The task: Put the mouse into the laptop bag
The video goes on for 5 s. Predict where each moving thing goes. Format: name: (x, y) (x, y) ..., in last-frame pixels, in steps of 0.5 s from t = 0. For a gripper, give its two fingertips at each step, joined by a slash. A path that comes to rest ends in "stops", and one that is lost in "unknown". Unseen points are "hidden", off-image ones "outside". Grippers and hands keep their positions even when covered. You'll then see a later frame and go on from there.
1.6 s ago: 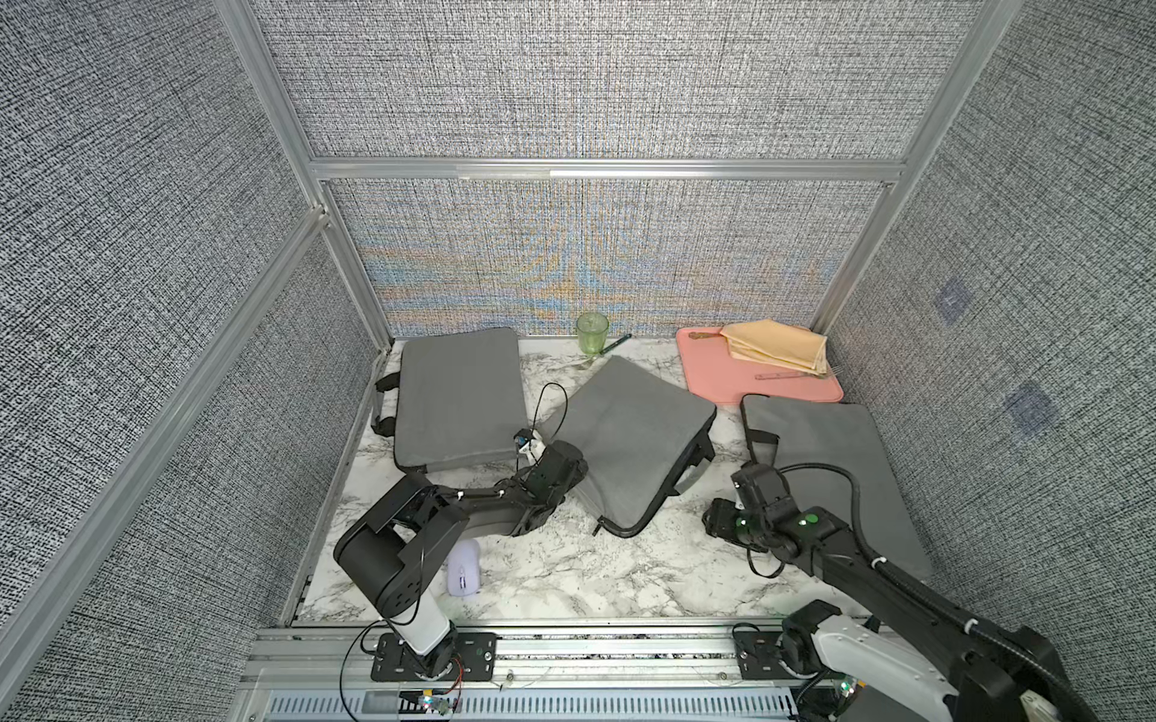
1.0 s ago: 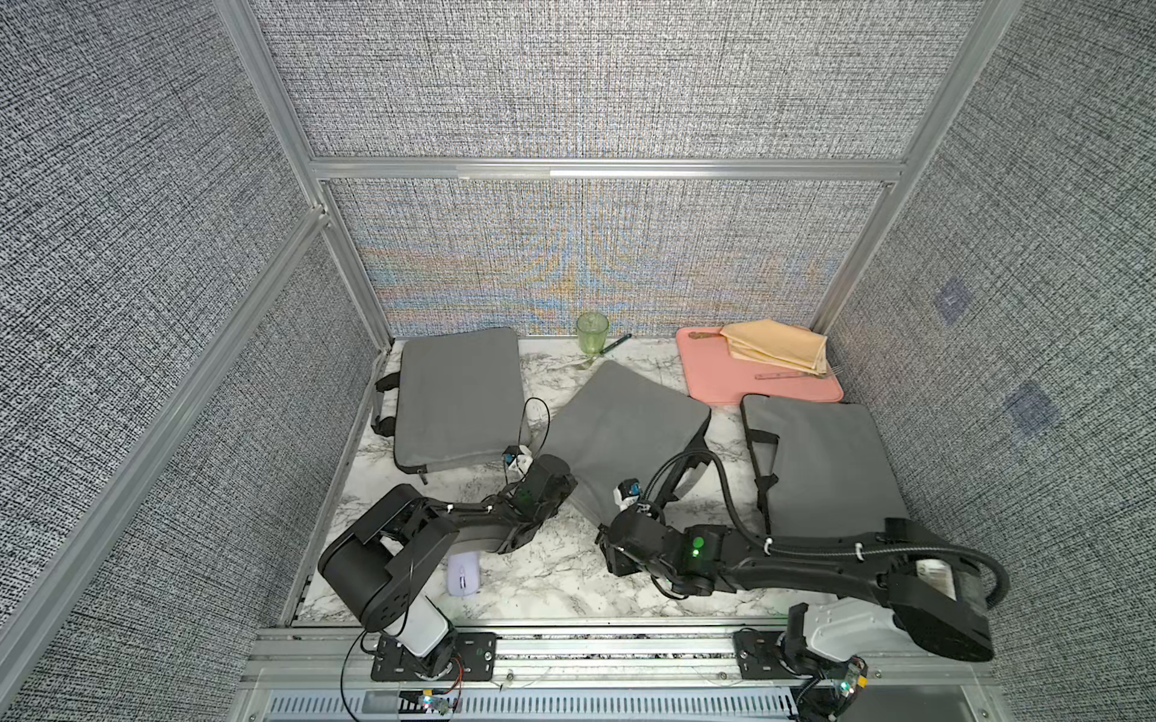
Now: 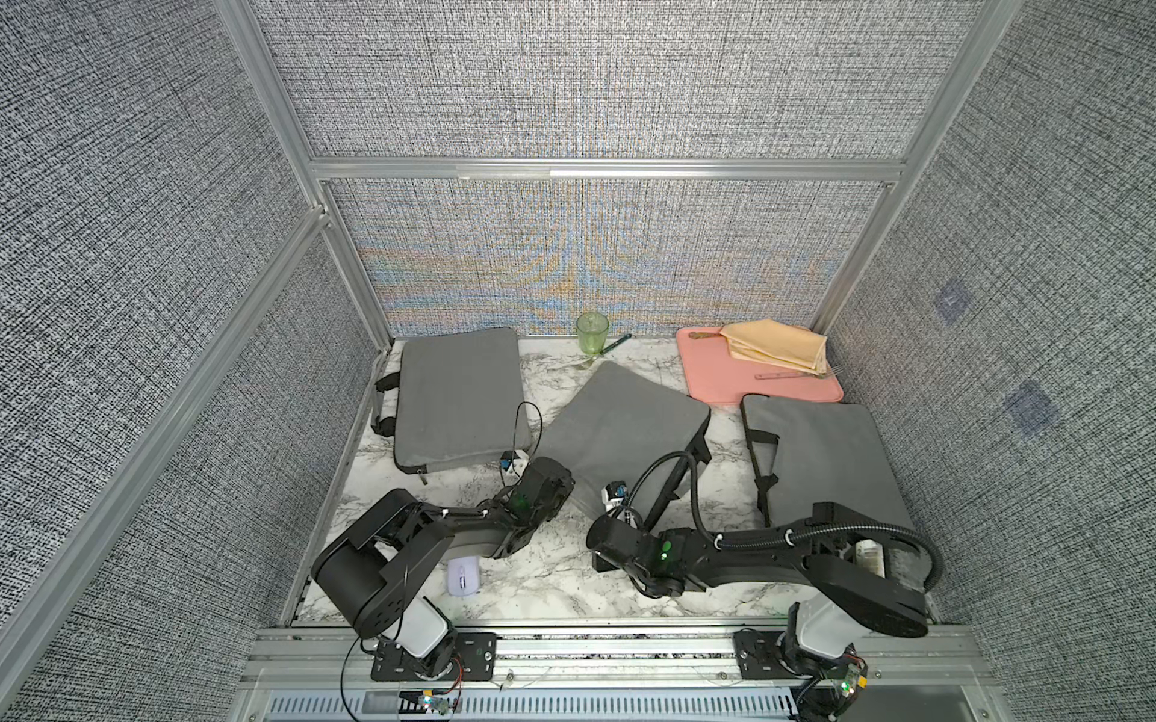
grey laptop bag 1: (625, 444) (631, 445) (637, 447) (639, 446) (636, 442) (633, 441) (616, 435) (601, 433) (591, 427) (582, 420) (575, 416)
left gripper: (565, 477)/(573, 487) (568, 460)/(575, 471) (571, 443)/(577, 455) (570, 450)/(576, 462) (569, 485)/(574, 496) (578, 487)/(582, 496) (558, 466)/(561, 475) (528, 449)/(530, 457) (520, 445)/(522, 452) stops
right gripper: (594, 556)/(596, 545) (600, 559)/(601, 548) (605, 563)/(606, 551) (607, 556)/(607, 543) (602, 539)/(602, 526) (605, 540)/(605, 528) (641, 527)/(643, 516) (676, 529)/(679, 516) (672, 517)/(674, 504) (658, 502)/(658, 490) (643, 490)/(643, 478)

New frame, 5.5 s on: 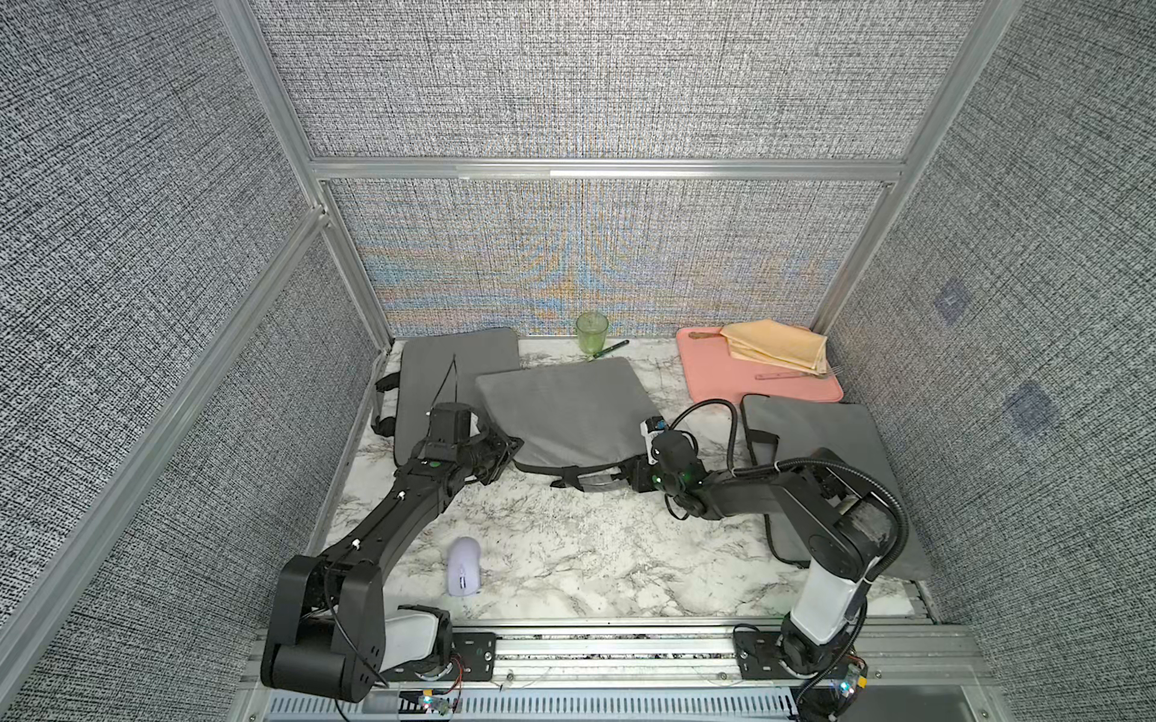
grey laptop bag 1: (571, 415) (571, 419) (596, 428) (639, 440) (629, 442) (627, 444) (627, 440) (628, 436) (629, 431) (624, 437) (638, 443)
left gripper: (517, 440)/(518, 448) (509, 442)/(511, 449) (520, 424)/(522, 431) (562, 383)/(564, 392) (546, 431)/(551, 442) (589, 477)/(591, 487) (594, 472)/(596, 481) (600, 467)/(601, 475) (605, 462)/(607, 469) (602, 471)/(604, 478) (604, 473)/(605, 482)
right gripper: (629, 478)/(627, 467) (657, 487)/(659, 477) (679, 516)/(681, 505) (650, 554)/(650, 543) (600, 547)/(600, 536) (596, 545)/(596, 534) (620, 541)/(620, 528) (644, 537)/(643, 521) (668, 532)/(667, 514) (686, 480)/(691, 466) (712, 490)/(716, 478)

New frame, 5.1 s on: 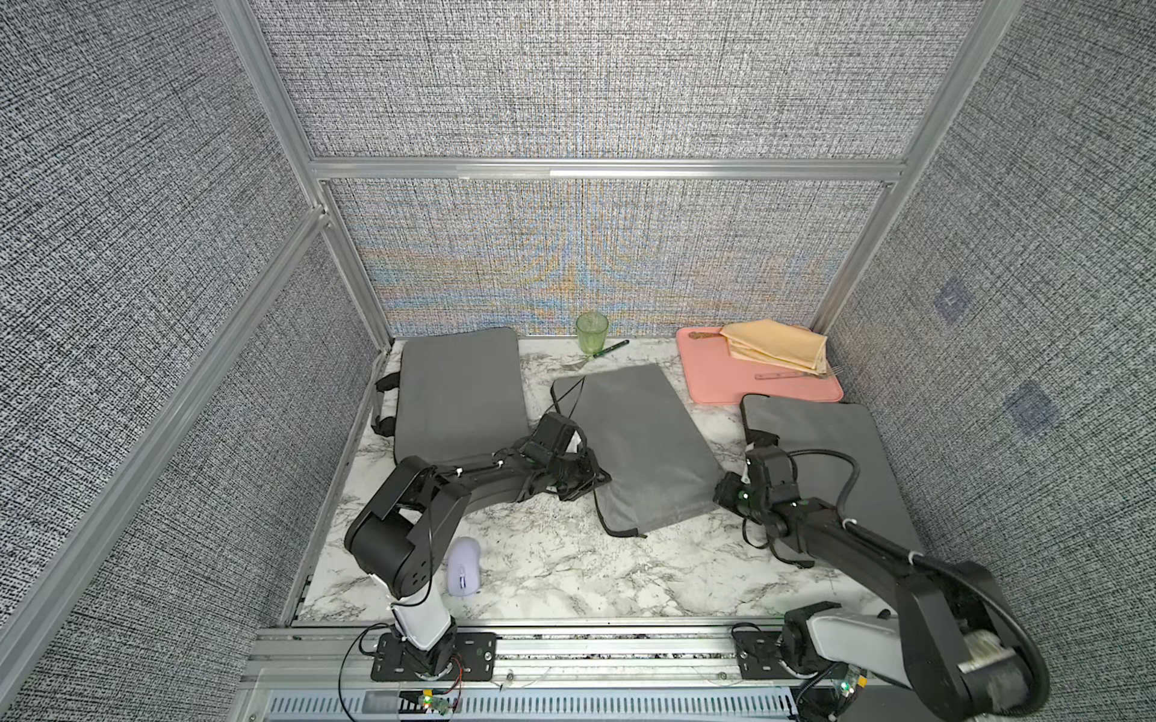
grey laptop bag 1: (641, 444) (654, 446) (651, 438) (660, 465) (662, 471) stops
left gripper: (605, 473)/(605, 482) (611, 469)/(611, 476) (605, 460)/(605, 467) (612, 490)/(612, 499) (621, 501)/(621, 510) (629, 507)/(629, 516) (632, 507)/(632, 516) (637, 506)/(637, 515) (638, 506)/(638, 515) (639, 507)/(639, 516) (628, 506)/(627, 516)
right gripper: (717, 495)/(721, 484) (721, 509)/(727, 498) (712, 503)/(717, 492) (716, 527)/(720, 514) (693, 474)/(697, 458) (688, 444)/(692, 427) (708, 461)/(715, 445) (709, 468)/(716, 453) (680, 435)/(686, 420) (645, 393)/(648, 379) (662, 409)/(667, 394)

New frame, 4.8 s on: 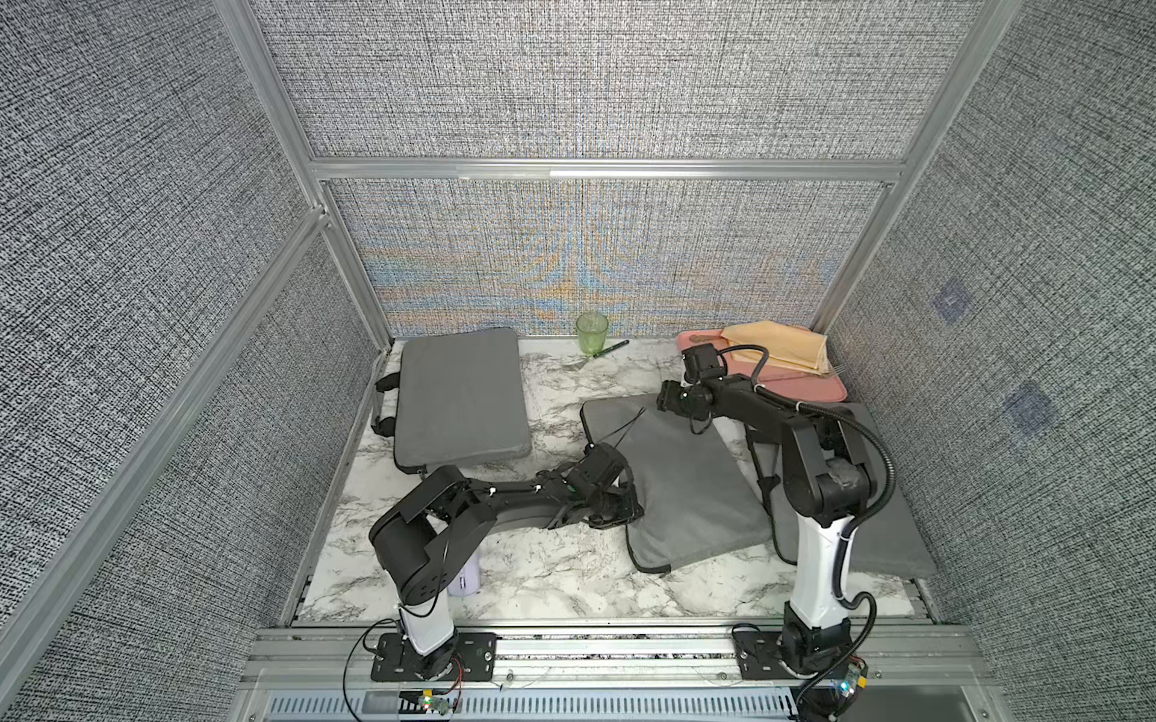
grey laptop bag 3: (831, 482) (831, 482) (831, 482) (831, 482) (813, 481) stops
left gripper: (639, 507)/(639, 516) (610, 504)/(609, 516) (634, 480)/(636, 502) (645, 480)/(647, 502) (646, 480)/(648, 502) (647, 472)/(650, 495) (551, 444)/(558, 473) (414, 462)/(431, 469) (401, 430)/(421, 438) (425, 444)/(436, 453) (465, 475)/(472, 482)
right gripper: (659, 404)/(663, 388) (667, 417)/(672, 403) (724, 413)/(735, 388) (737, 453)/(744, 439) (700, 464)/(709, 443) (688, 469)/(696, 444) (708, 464)/(711, 441) (555, 474)/(550, 440) (508, 461)/(502, 432) (522, 463)/(518, 437) (538, 477)/(535, 455)

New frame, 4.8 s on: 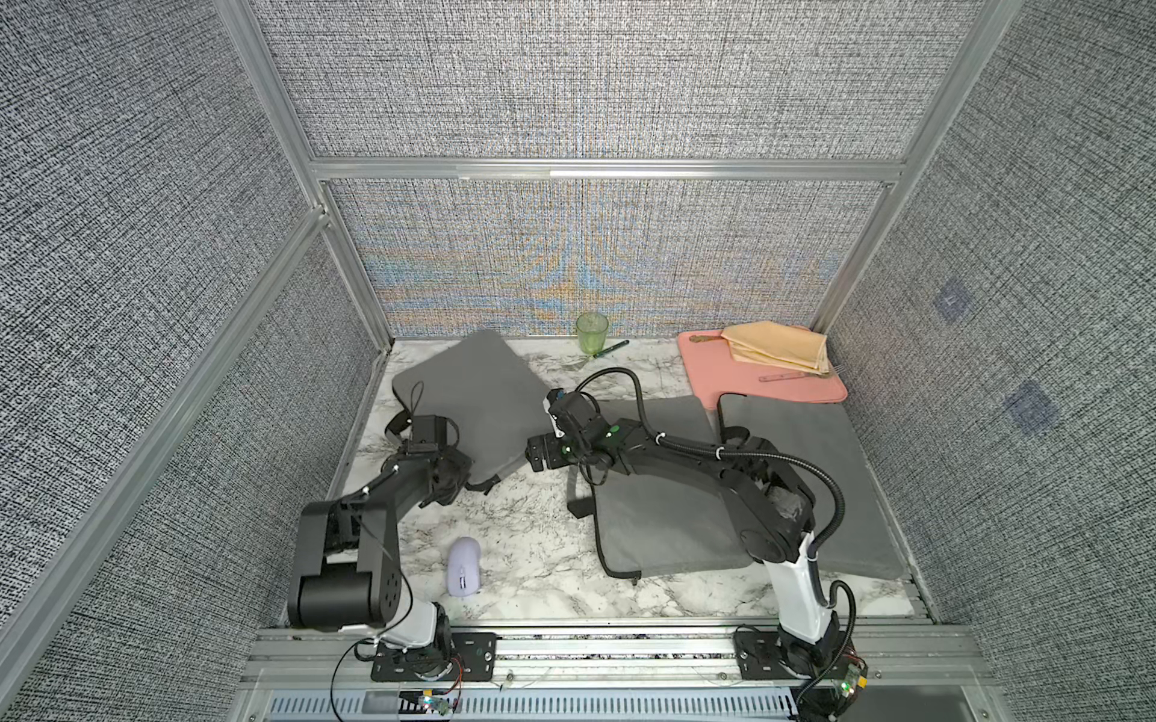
grey laptop bag 2: (473, 406) (482, 414) (488, 418) (491, 419) (495, 417) (499, 414) (502, 413) (485, 425) (453, 435) (460, 431) (468, 424)
left gripper: (455, 469)/(462, 477) (480, 485)/(487, 489) (476, 482)/(483, 487) (453, 467)/(461, 475) (448, 452)/(453, 460) (445, 439)/(448, 448) (446, 438)/(449, 447) (449, 461)/(455, 468) (458, 492)/(467, 495) (439, 500)/(448, 503) (438, 496)/(446, 500)
right gripper: (533, 469)/(529, 444) (547, 487)/(543, 471) (547, 500)/(543, 487) (538, 509)/(533, 496) (549, 500)/(543, 488) (556, 492)/(550, 481) (552, 496)/(547, 485) (546, 498)/(541, 487) (553, 450)/(550, 439) (559, 428)/(556, 417) (563, 421)/(560, 410)

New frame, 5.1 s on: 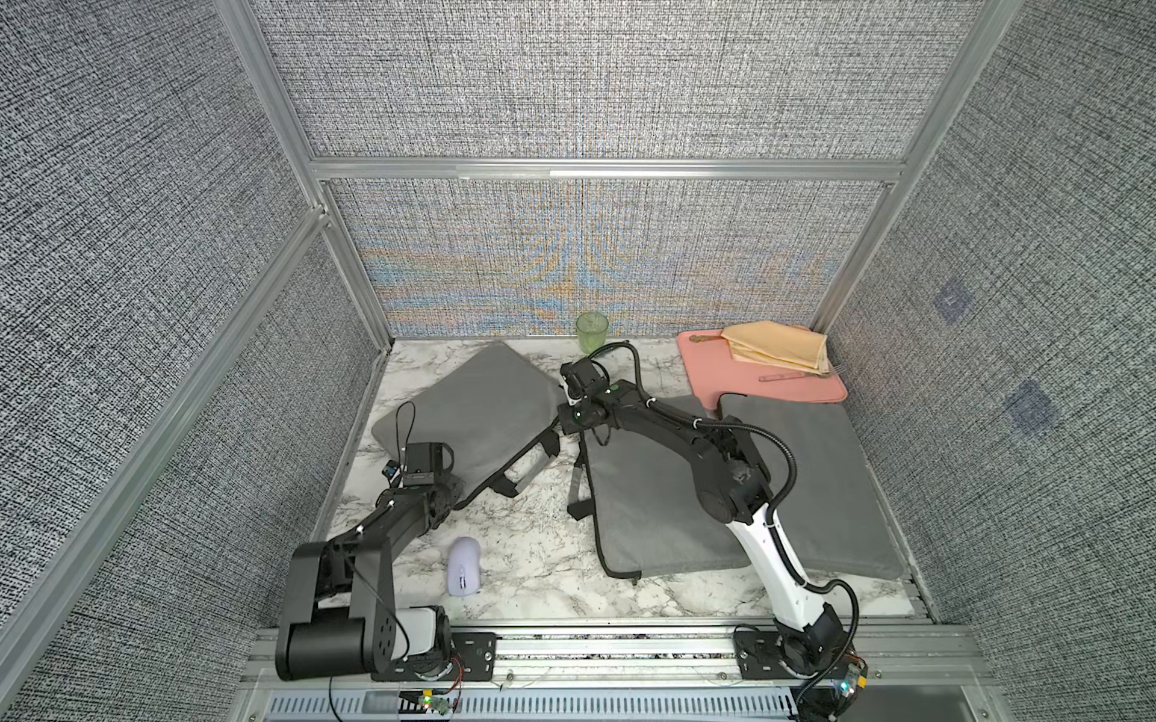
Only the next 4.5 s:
grey laptop bag 2: (470, 422) (489, 421) (481, 427) (488, 399) (493, 404) (491, 411) (447, 431) (439, 436) (456, 432) (470, 433)
left gripper: (444, 493)/(452, 496) (452, 489)/(459, 493) (448, 492)/(457, 496) (446, 489)/(457, 495) (451, 470)/(459, 478) (454, 458)/(460, 466) (444, 480)/(454, 485) (453, 482)/(462, 487) stops
right gripper: (564, 424)/(560, 413) (533, 478)/(527, 467) (498, 499)/(492, 488) (547, 444)/(542, 433) (535, 469)/(530, 458) (523, 492)/(518, 481) (520, 475)/(514, 464) (513, 488)/(508, 477) (523, 502)/(517, 491) (517, 518)/(510, 507)

